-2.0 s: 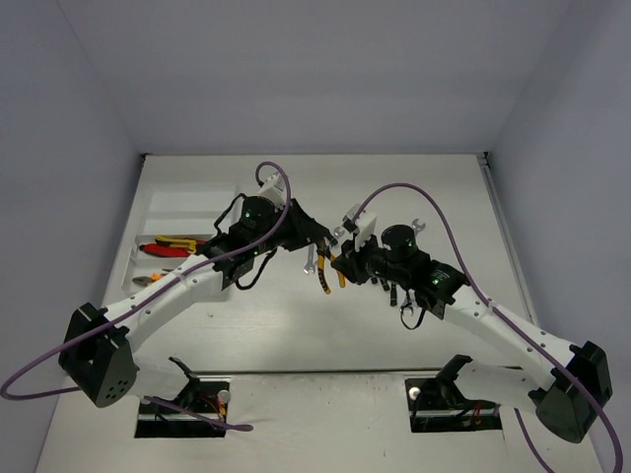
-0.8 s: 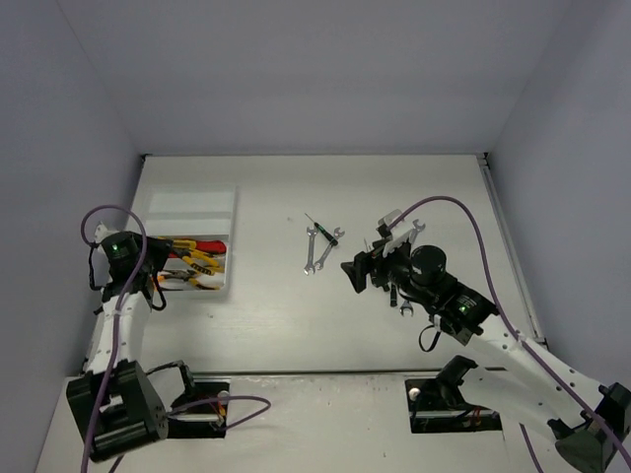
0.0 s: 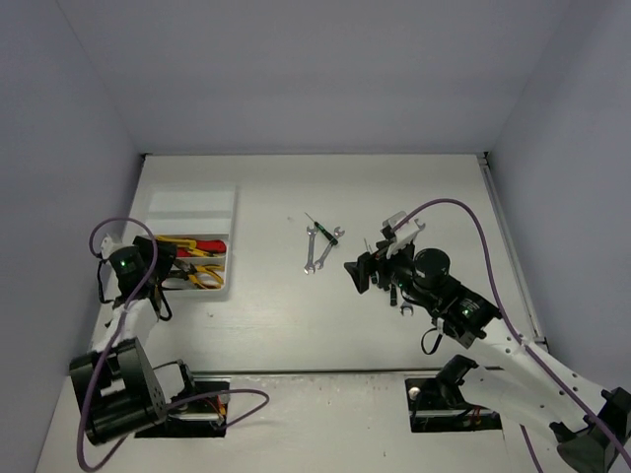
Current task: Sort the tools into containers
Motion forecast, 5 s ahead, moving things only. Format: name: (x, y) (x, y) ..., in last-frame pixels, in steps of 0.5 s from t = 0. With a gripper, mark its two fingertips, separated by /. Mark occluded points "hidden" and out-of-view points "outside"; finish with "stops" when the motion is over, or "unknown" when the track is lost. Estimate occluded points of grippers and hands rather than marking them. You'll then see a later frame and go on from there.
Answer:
green and black screwdriver: (321, 230) (321, 230) (321, 230) (321, 230) (321, 230) (321, 230) (300, 215) (236, 198) (194, 197) (195, 200) hidden
robot's left gripper: (166, 257)/(172, 247) (147, 256)/(156, 241) (213, 236)/(228, 231) (283, 235)/(299, 232) (315, 232)/(327, 227) (326, 232)/(329, 231) (316, 229)/(317, 229) (213, 188)/(213, 187) (194, 192)/(195, 190) (193, 200)/(197, 191) (232, 181)/(248, 172)
robot's right gripper: (346, 264)/(374, 246) (352, 258)/(382, 244) (367, 249)/(394, 245) (376, 246)/(402, 245) (377, 247)/(405, 247) (380, 253)/(408, 253) (382, 252)/(410, 252) (383, 253)/(410, 253) (383, 256)/(411, 256) (384, 256)/(412, 256) (379, 270)/(399, 270)

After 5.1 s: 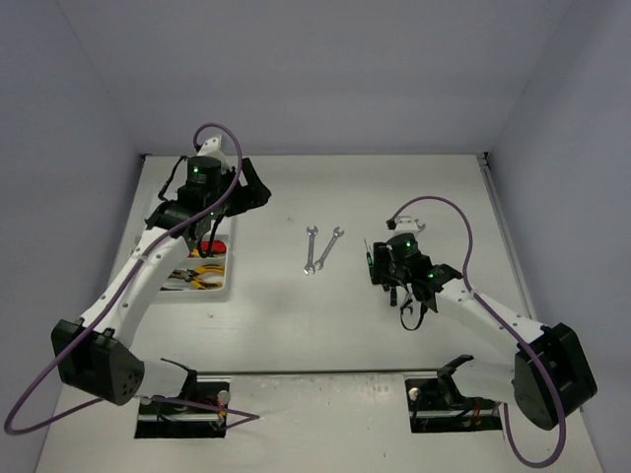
green and black screwdriver: (370, 261) (370, 261) (370, 261) (362, 261) (334, 253) (314, 247) (311, 246) (264, 221) (197, 193) stops
robot's left gripper: (241, 200)/(264, 192) (254, 250)/(279, 248) (256, 267)/(280, 264) (255, 271)/(280, 267) (277, 259)/(296, 253) (305, 249)/(317, 246) (314, 246)/(315, 245) (253, 211)/(254, 211) (191, 193)/(191, 192) (185, 198)/(190, 183) (173, 181)/(187, 163)
robot's right gripper: (377, 272)/(393, 271) (377, 270)/(390, 270) (369, 273)/(376, 272) (366, 271)/(369, 271) (336, 264)/(339, 264) (320, 267)/(322, 265) (319, 266)/(321, 265) (333, 260)/(356, 253) (349, 259)/(373, 254) (362, 257)/(386, 255) (371, 272)/(388, 271)

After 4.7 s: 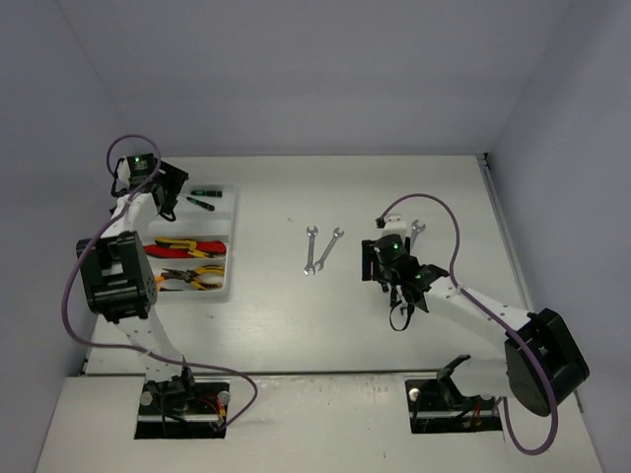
green and black screwdriver: (379, 269) (372, 269) (366, 270) (335, 262) (319, 255) (294, 239) (227, 205) (187, 193) (191, 194) hidden (191, 194)
robot's left gripper: (177, 197)/(186, 178) (203, 209)/(223, 199) (244, 267)/(265, 265) (288, 262)/(307, 259) (315, 254)/(328, 252) (322, 248)/(323, 247) (203, 190)/(204, 189) (189, 202)/(191, 191) (174, 193)/(184, 172) (219, 219)/(242, 213) (233, 268)/(256, 267)
robot's right gripper: (369, 266)/(389, 264) (372, 276)/(385, 276) (368, 278)/(370, 278) (334, 268)/(336, 267) (324, 272)/(326, 271) (318, 270)/(335, 262) (344, 260)/(368, 256) (365, 258)/(390, 258) (376, 272)/(398, 274) (381, 286)/(399, 290) (387, 288)/(391, 289)

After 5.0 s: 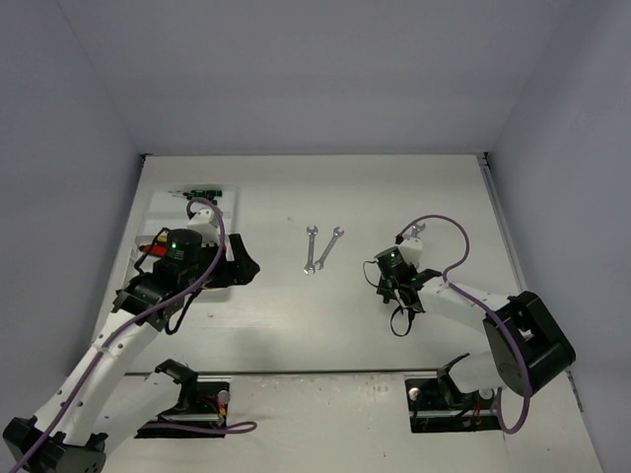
green and black screwdriver: (386, 281) (360, 283) (328, 271) (317, 263) (293, 246) (210, 193) (194, 191) stops
silver wrench: (311, 250) (311, 250) (311, 250) (311, 250) (311, 250) (311, 250) (311, 250) (311, 250) (311, 250) (310, 251) (303, 261)
robot's left gripper: (232, 268)/(256, 267) (260, 268)/(283, 267) (303, 264)/(325, 261) (323, 261)/(327, 260) (296, 235)/(296, 235) (202, 182)/(202, 181) (183, 198)/(189, 179) (211, 178)/(229, 166) (290, 234)/(310, 236) (302, 251)/(313, 253) (302, 263)/(303, 263)
robot's right gripper: (387, 288)/(393, 290) (357, 293)/(360, 292) (328, 281)/(330, 280) (324, 279)/(326, 278) (317, 278)/(341, 269) (333, 277)/(361, 268) (336, 277)/(365, 267) (349, 276)/(379, 268) (357, 277)/(387, 271) (360, 281)/(389, 275) (360, 282)/(390, 276)

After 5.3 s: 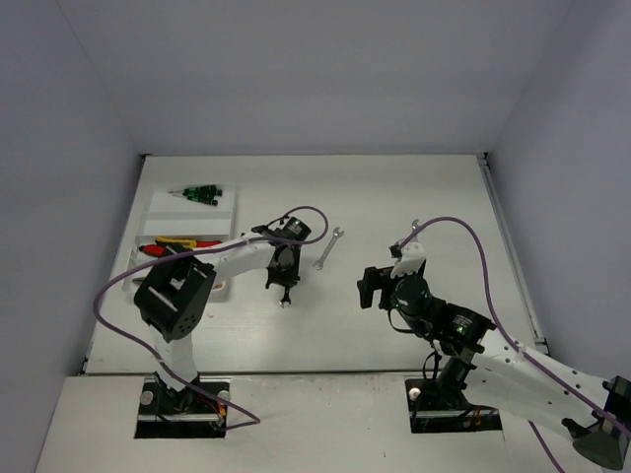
silver wrench: (289, 282) (281, 294) (281, 294) (274, 280) (215, 235) (186, 214) (186, 222) stops
robot's left gripper: (286, 285)/(289, 285) (278, 295)/(284, 296) (281, 295)/(282, 295) (276, 276)/(277, 276) (224, 227)/(224, 226) (192, 217)/(192, 216) (183, 225)/(184, 217) (205, 201)/(212, 192) (318, 247)/(329, 251) (314, 257)/(325, 263) (323, 261)/(323, 261)

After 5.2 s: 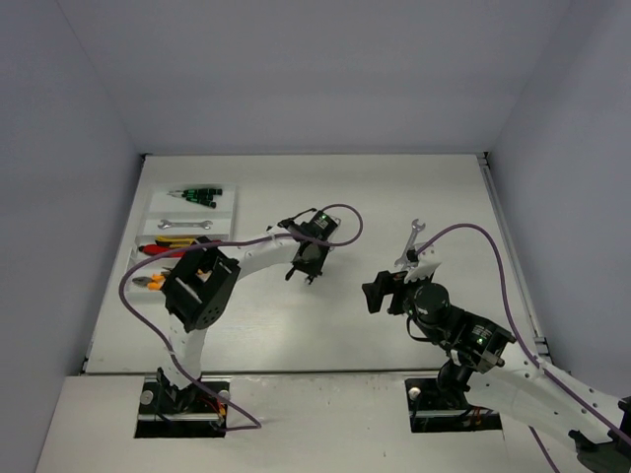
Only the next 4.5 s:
silver wrench: (319, 263) (294, 303) (292, 305) (292, 305) (291, 300) (261, 267) (203, 217) (186, 221) (184, 230) (184, 230)
robot's left gripper: (312, 276)/(313, 276) (282, 312)/(287, 314) (292, 300)/(298, 302) (293, 301)/(298, 303) (293, 303)/(294, 303) (272, 254)/(273, 254) (209, 217)/(209, 217) (188, 222)/(188, 220) (179, 218)/(182, 207) (225, 201)/(240, 195)
robot's right gripper: (364, 285)/(393, 279) (364, 286)/(392, 280) (364, 285)/(392, 280) (364, 285)/(392, 280) (364, 286)/(392, 280) (364, 286)/(392, 281) (365, 285)/(394, 281) (368, 282)/(399, 280) (393, 267)/(422, 275) (399, 278)/(418, 283)

